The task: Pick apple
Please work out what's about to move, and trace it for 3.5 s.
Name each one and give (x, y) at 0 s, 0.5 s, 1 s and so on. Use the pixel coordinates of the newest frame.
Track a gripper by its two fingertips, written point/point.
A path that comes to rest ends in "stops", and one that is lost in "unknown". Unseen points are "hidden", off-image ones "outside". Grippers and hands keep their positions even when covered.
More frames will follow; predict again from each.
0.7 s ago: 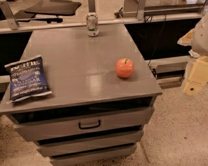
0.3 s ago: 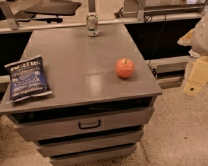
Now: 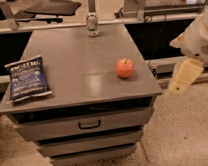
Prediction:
red apple: (125, 68) (125, 68) (125, 68) (125, 68) (125, 68) (125, 66) (125, 65) (122, 59)
robot gripper: (172, 95)/(170, 44) (134, 94)/(141, 52) (116, 90)/(127, 52) (113, 86)/(126, 50) (118, 83)/(131, 51) (122, 76)/(130, 55) (121, 72)/(125, 58) (118, 67)/(122, 53)

